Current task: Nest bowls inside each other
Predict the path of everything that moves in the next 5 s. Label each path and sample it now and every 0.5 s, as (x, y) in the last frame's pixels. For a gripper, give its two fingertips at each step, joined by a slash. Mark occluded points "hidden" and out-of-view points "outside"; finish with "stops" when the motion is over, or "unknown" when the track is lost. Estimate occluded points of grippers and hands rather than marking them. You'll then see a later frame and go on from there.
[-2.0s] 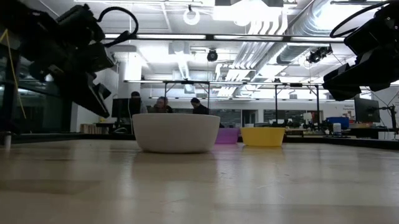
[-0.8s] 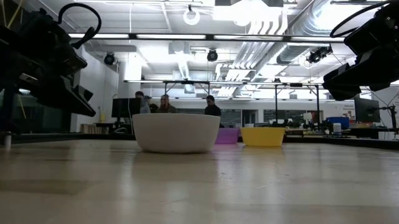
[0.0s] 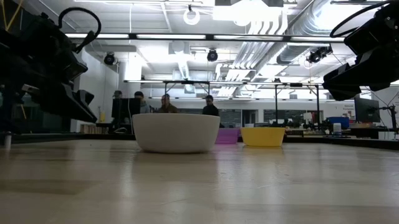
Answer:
robot's left gripper: (91, 116)/(87, 115) (96, 112)/(93, 112) (100, 103)/(97, 102) stops
robot's right gripper: (332, 83)/(324, 86) (332, 83)/(324, 86) (332, 83)/(324, 86) (332, 83)/(324, 86) (332, 83)/(324, 86) (332, 83)/(324, 86) (317, 63)/(312, 68) (288, 40)/(286, 43) (249, 54)/(248, 56) (230, 68)/(230, 69) (228, 93)/(228, 94)

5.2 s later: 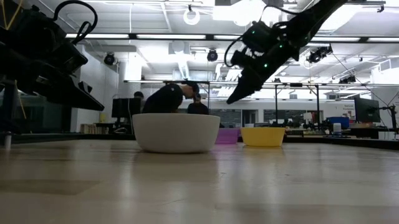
robot's right gripper: (226, 103)/(226, 103) (218, 101)/(218, 101) (228, 105)/(228, 105) (232, 108)/(232, 108) (230, 106)/(229, 105) (224, 116)/(223, 115) (229, 126)/(227, 125) (226, 129)/(225, 128) (227, 133)/(226, 132) stops

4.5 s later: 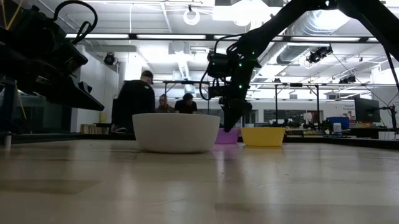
translucent purple bowl: (223, 136) (224, 135) (219, 129) (210, 116) (207, 106) (203, 95) (197, 88) (190, 87) (182, 90) (180, 98) (178, 102)
robot's right gripper: (225, 132)/(225, 132) (225, 132)/(225, 132) (220, 126)/(220, 126) (213, 111)/(213, 111) (210, 99)/(210, 99) (209, 86)/(209, 86) (205, 77)/(205, 77) (201, 71)/(201, 71) (191, 75)/(191, 75) (191, 83)/(191, 83) (186, 89)/(186, 89)

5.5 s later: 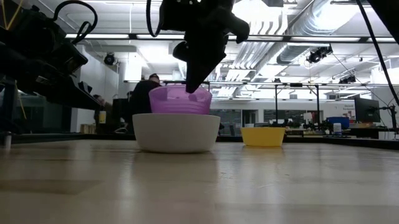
translucent purple bowl: (180, 105) (182, 105) (182, 107) (180, 116) (180, 127) stops
robot's right gripper: (188, 91)/(188, 91) (189, 88)/(189, 88) (188, 99)/(188, 99) (190, 98)/(189, 98) (188, 98)/(186, 99) (194, 89)/(193, 89) (206, 98)/(206, 99) (225, 105)/(226, 105) (243, 110)/(244, 110) (241, 117)/(242, 116) (240, 117)/(242, 116)

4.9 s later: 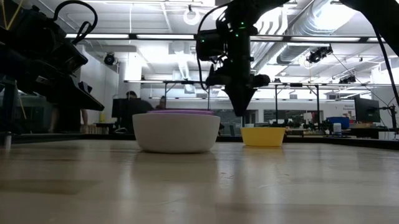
yellow bowl: (262, 136) (262, 136) (262, 136) (262, 136) (262, 136) (262, 136) (262, 136) (263, 136) (263, 136) (255, 128) (237, 110)
robot's right gripper: (240, 117)/(241, 117) (246, 124)/(248, 123) (248, 126)/(250, 126) (248, 127)/(250, 126) (246, 130)/(248, 129) (249, 133)/(251, 132) (249, 133)/(250, 133) (250, 133)/(250, 133) (250, 133)/(250, 133) (247, 123)/(247, 123) (227, 101)/(227, 101)

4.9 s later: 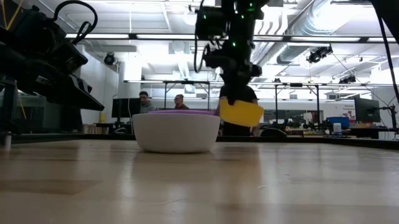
yellow bowl: (241, 113) (224, 100) (208, 85) (199, 77) (192, 79) (186, 82) (180, 90) (177, 99) (178, 103) (176, 104) (175, 104)
robot's right gripper: (231, 105)/(231, 105) (219, 90)/(219, 90) (212, 75)/(212, 75) (216, 65)/(216, 65) (204, 58)/(204, 58) (206, 70)/(206, 70) (204, 78)/(204, 78) (199, 89)/(199, 89) (200, 91)/(200, 91) (195, 94)/(195, 94) (194, 94)/(194, 94)

